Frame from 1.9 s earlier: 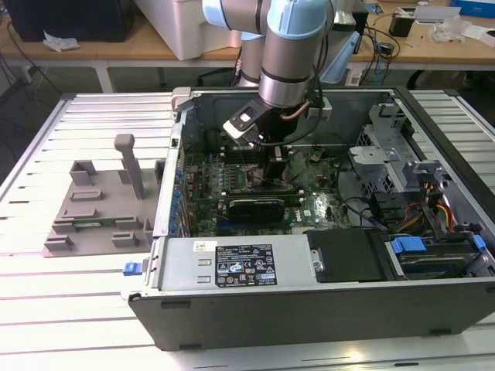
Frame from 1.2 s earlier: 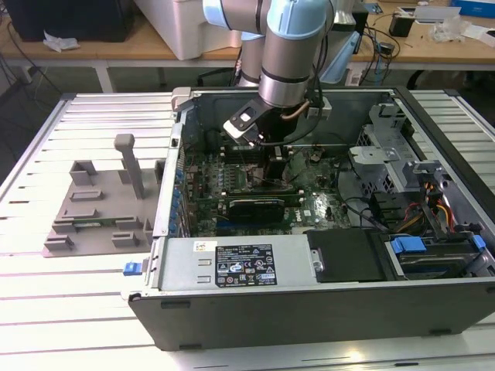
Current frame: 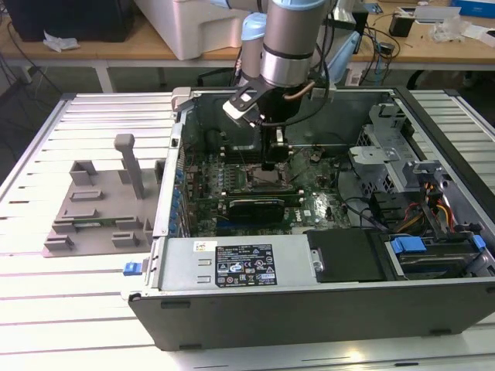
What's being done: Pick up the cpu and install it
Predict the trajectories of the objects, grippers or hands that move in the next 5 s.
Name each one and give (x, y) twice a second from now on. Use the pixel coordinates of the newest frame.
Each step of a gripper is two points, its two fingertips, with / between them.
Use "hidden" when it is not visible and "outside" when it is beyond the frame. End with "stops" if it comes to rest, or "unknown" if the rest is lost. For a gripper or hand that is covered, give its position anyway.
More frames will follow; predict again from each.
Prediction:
gripper: (267, 167)/(265, 157) (267, 152)/(267, 152) (268, 144)/(268, 143) (268, 138)/(268, 138) (268, 138)/(268, 137) (268, 138)/(268, 137) (269, 138)/(269, 137) (277, 137)/(277, 137) (292, 136)/(292, 136) (300, 136)/(300, 135) (309, 135)/(309, 135)

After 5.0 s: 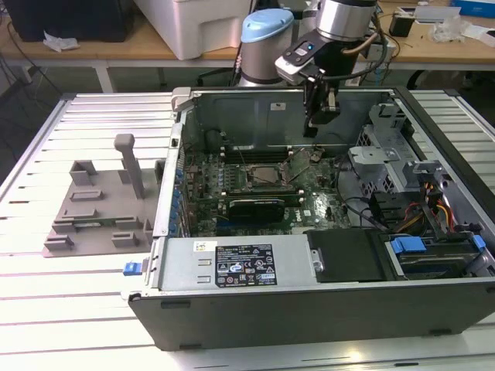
gripper: (309, 135)/(309, 135) (315, 135)/(315, 134) (321, 134)/(320, 134) (324, 133)/(324, 133) (328, 135)/(328, 134) (329, 137)/(329, 137) (328, 141)/(328, 141) (327, 144)/(327, 144) (327, 146)/(327, 145) stops

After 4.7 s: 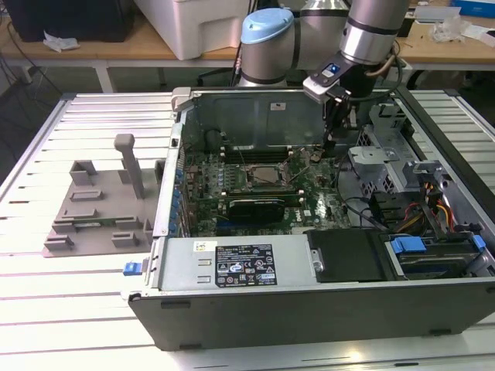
metal CPU socket cover: (297, 166) (297, 166) (297, 166) (293, 165) (289, 164) (286, 163) (280, 165) (269, 171) (267, 173) stops
gripper: (326, 147)/(326, 147) (326, 149)/(326, 149) (324, 151)/(324, 151) (314, 152)/(313, 152) (306, 153)/(305, 153) (299, 153)/(299, 153) (290, 153)/(290, 153) (276, 156)/(276, 156) (262, 164)/(262, 164) (255, 170)/(255, 170) (247, 173)/(247, 172)

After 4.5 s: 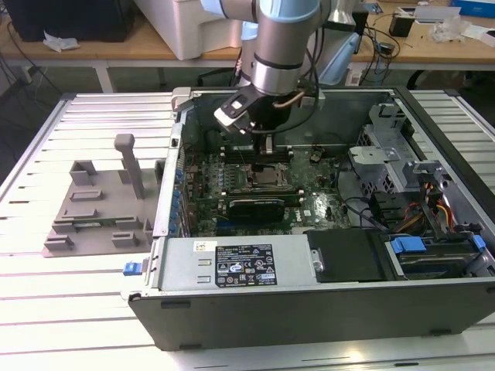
gripper: (255, 170)/(255, 170) (247, 173)/(247, 172) (247, 173)/(247, 173) (258, 173)/(258, 173) (271, 173)/(271, 173) (272, 168)/(272, 168) (269, 169)/(269, 169) (260, 173)/(260, 172) (251, 173)/(251, 173) stops

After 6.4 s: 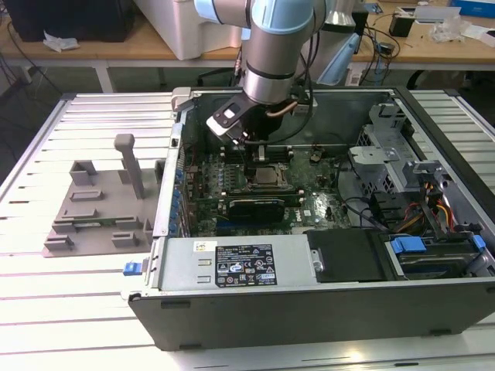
gripper: (249, 173)/(249, 173) (249, 174)/(249, 174) (249, 172)/(249, 172) (249, 171)/(249, 170) (249, 173)/(248, 173) (249, 174)/(249, 174) (258, 174)/(258, 174) (265, 173)/(265, 172) (265, 169)/(265, 169) (254, 172)/(254, 172) (251, 174)/(251, 173)

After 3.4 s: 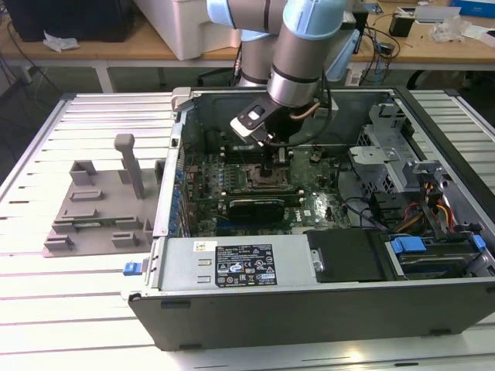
gripper: (265, 173)/(265, 173) (265, 169)/(265, 168) (256, 172)/(256, 172) (252, 174)/(252, 173) (251, 175)/(251, 174) (254, 175)/(253, 174) (260, 174)/(260, 174) (266, 168)/(265, 167) (267, 154)/(267, 154) (267, 150)/(267, 150) (267, 150)/(267, 150)

